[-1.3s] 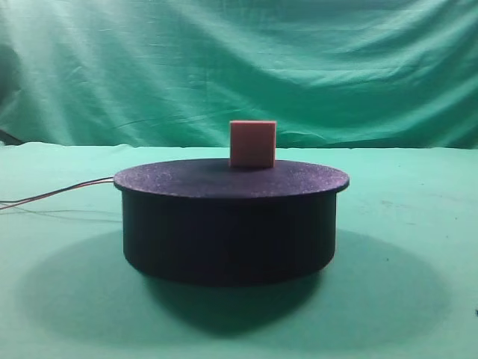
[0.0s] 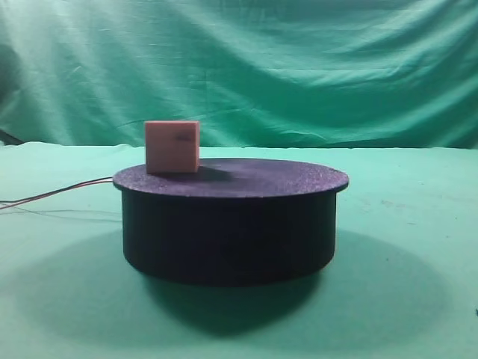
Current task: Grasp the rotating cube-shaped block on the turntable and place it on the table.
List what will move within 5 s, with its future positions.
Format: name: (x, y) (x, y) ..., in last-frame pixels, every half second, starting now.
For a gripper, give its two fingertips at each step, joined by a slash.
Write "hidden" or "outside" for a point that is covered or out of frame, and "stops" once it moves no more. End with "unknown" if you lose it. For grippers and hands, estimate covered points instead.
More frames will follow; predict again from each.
pink cube block: (173, 147) (172, 151) (199, 155) (250, 156) (270, 124) (289, 92) (326, 83) (445, 193) (438, 227) stops
black robot gripper: outside outside outside (379, 34)/(403, 49) (348, 45)/(379, 55) (316, 55)/(354, 62) (310, 84)/(354, 85) (423, 184)/(473, 176) (382, 141)/(477, 141) outside outside

